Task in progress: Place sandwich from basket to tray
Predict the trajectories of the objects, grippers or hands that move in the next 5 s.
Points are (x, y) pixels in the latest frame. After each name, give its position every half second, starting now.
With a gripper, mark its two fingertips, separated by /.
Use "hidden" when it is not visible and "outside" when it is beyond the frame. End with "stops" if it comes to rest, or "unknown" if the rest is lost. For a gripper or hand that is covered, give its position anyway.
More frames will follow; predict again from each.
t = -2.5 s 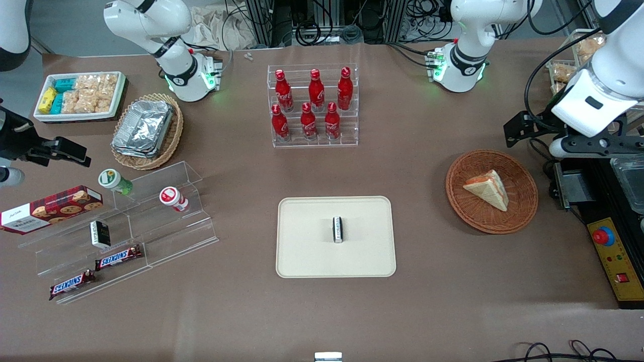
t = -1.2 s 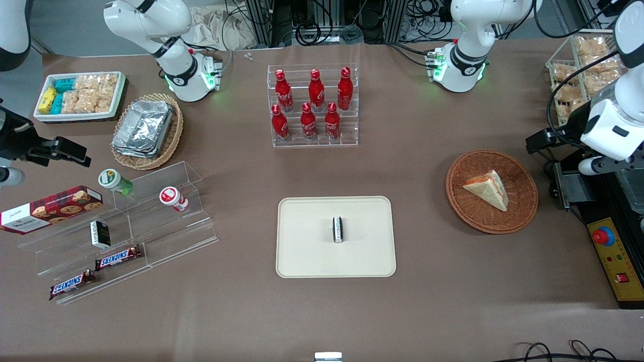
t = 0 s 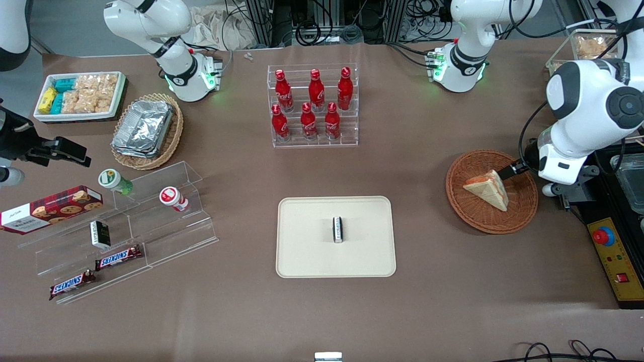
triangular sandwich: (489, 189) (489, 189) (489, 189) (489, 189) (489, 189) (489, 189) (489, 189) (491, 188) (504, 183) (494, 177) (449, 177)
gripper: (502, 177)/(528, 164) (495, 186)/(517, 170) (486, 194)/(506, 177) (483, 192)/(502, 174) (483, 191)/(500, 172) (481, 191)/(498, 172) (479, 194)/(495, 176) (484, 191)/(490, 182) (494, 183)/(500, 178) (498, 167)/(505, 165) (441, 164)/(449, 164)

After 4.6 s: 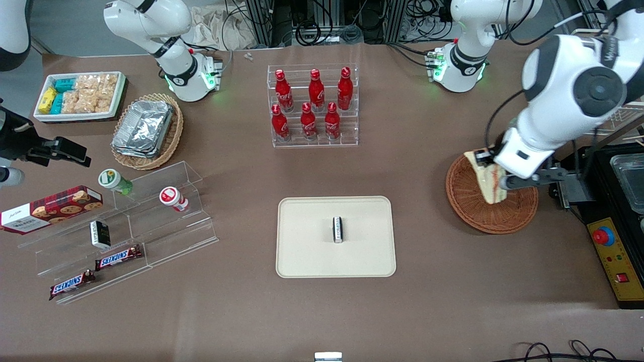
triangular sandwich: (488, 176) (437, 180) (407, 205) (381, 226) (375, 233) stops
gripper: (485, 165)/(492, 164) (429, 166)/(437, 167) (386, 199)/(393, 199) (378, 215)/(384, 215) (371, 225)/(376, 225) (375, 225)/(381, 226) (370, 224)/(390, 227) (367, 225)/(394, 227) (361, 235)/(389, 234) (368, 217)/(399, 212) (424, 177)/(461, 175)

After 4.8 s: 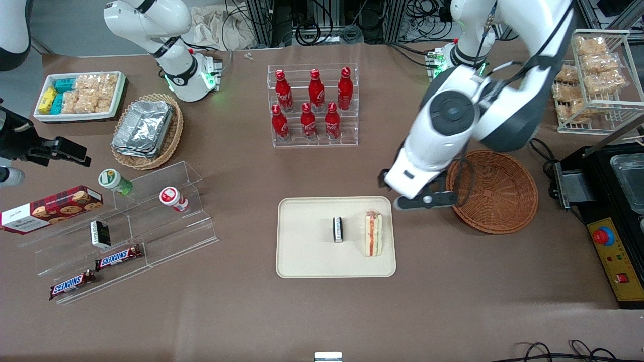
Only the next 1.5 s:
gripper: (389, 189)/(423, 186) (465, 162)/(504, 159) (489, 147)/(529, 145) (491, 146)/(531, 144)

